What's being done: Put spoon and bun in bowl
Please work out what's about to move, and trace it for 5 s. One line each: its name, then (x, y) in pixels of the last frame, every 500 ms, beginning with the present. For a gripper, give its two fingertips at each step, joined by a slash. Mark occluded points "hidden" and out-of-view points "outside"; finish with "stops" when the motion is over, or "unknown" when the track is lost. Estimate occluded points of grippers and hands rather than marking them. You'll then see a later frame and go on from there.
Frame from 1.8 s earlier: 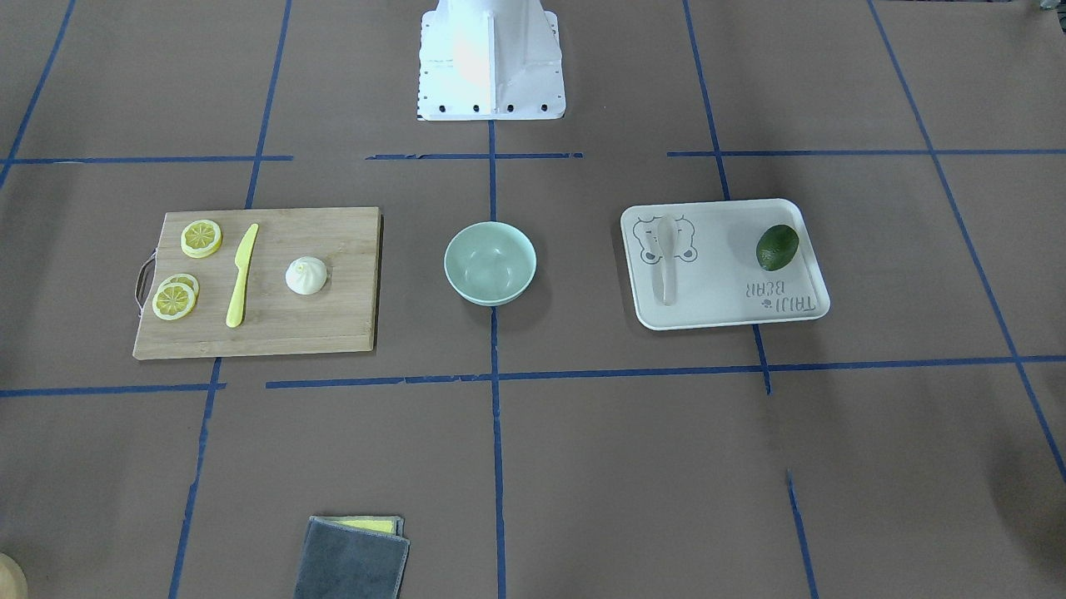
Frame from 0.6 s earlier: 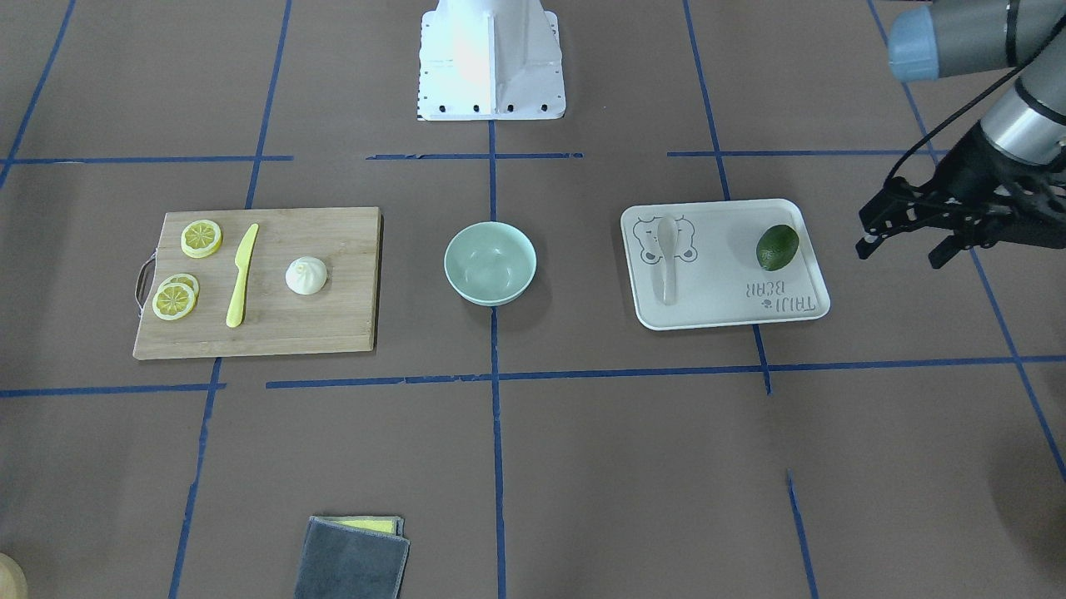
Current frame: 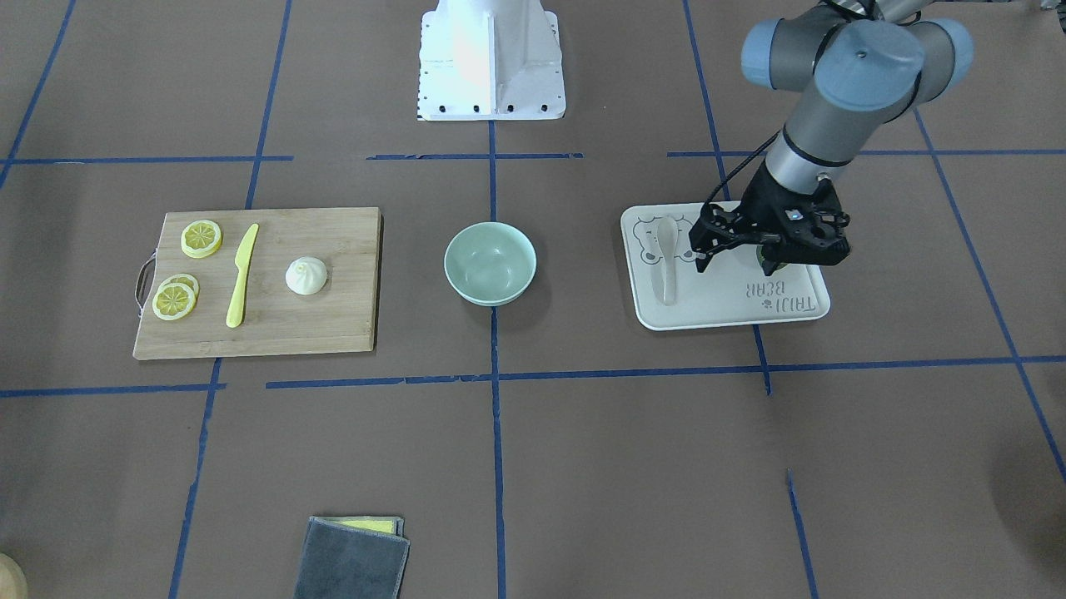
white spoon: (666, 258) (666, 258) (666, 258) (666, 258) (668, 258) (670, 258) (675, 242) (681, 227) (660, 242) (622, 253) (583, 264)
robot's left gripper: (761, 273)/(700, 269) (706, 287)/(652, 285) (697, 286)/(649, 285) (695, 283)/(651, 282) (689, 279)/(649, 278) (683, 278)/(662, 278) (679, 271)/(675, 271) (681, 250)/(677, 250) (664, 261)/(660, 261) (623, 274)/(619, 275) (589, 284)/(585, 285)
robot's right gripper: outside outside outside (1, 281)/outside (26, 283)/outside (33, 283)/outside (61, 285)/outside (141, 286)/(69, 289) (274, 271)/(207, 274) (323, 276)/(261, 277) (329, 281)/(272, 281)

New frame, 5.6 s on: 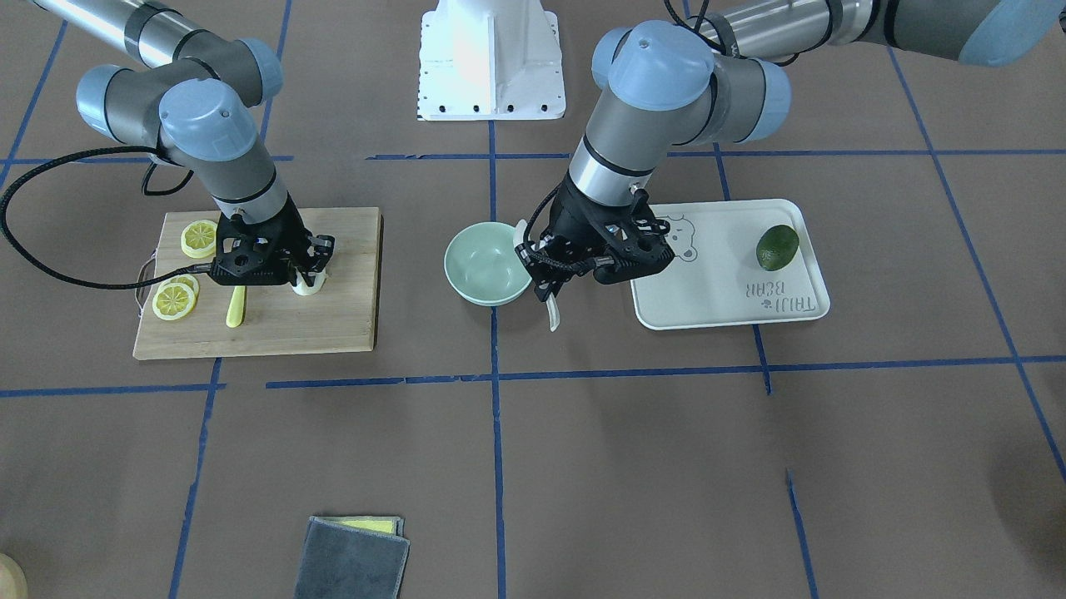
white spoon: (538, 276) (520, 285) (509, 287) (499, 287) (488, 288) stops
white bun: (306, 276) (305, 275) (306, 277) (308, 280) (309, 282) (361, 269) (423, 251) (483, 235) (483, 253) (476, 260) (475, 261)
robot's left gripper: (546, 297)/(542, 298) (529, 305)/(525, 306) (506, 291)/(502, 292) (510, 285)/(496, 288) (545, 281)/(494, 289) (636, 273)/(574, 279) (750, 299)/(678, 304) (878, 325)/(797, 326) (980, 333)/(890, 333) outside/(998, 324) outside
robot's right gripper: (310, 283)/(298, 283) (306, 280)/(300, 280) (292, 285)/(285, 285) (290, 288)/(284, 288) (304, 288)/(299, 288) (362, 270)/(356, 271) (441, 238)/(436, 239) (484, 240)/(479, 241) (491, 248)/(481, 249) (513, 240)/(460, 246) (449, 225)/(381, 230)

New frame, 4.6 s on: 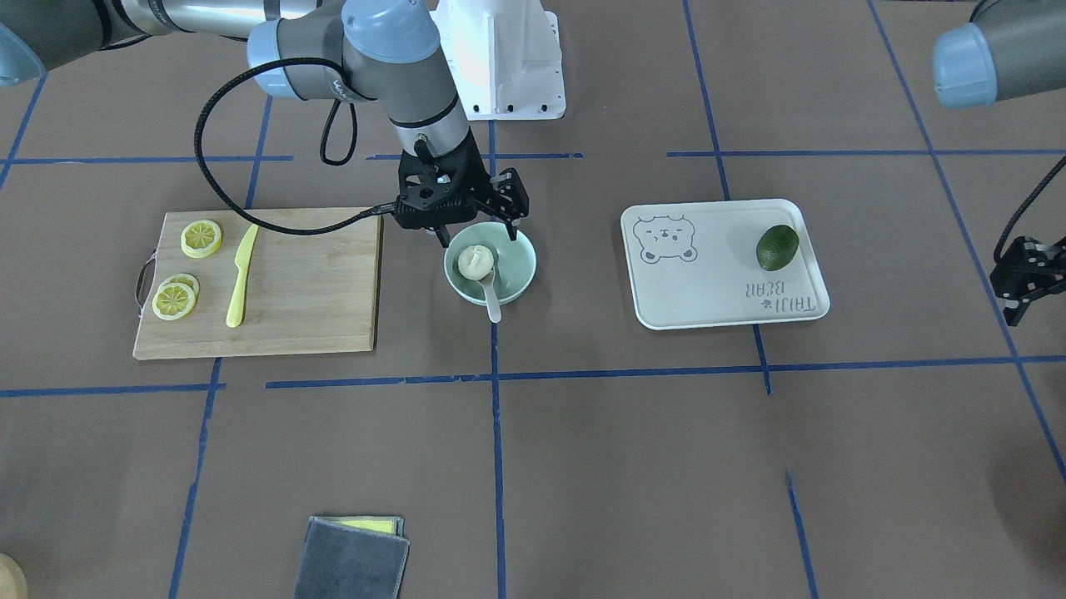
robot's left gripper: outside/(1015, 320) outside outside outside outside outside outside outside stops
robot's right gripper: (511, 239)/(449, 245) (424, 222)/(354, 227) (238, 230)/(158, 240) outside outside outside outside outside outside outside outside

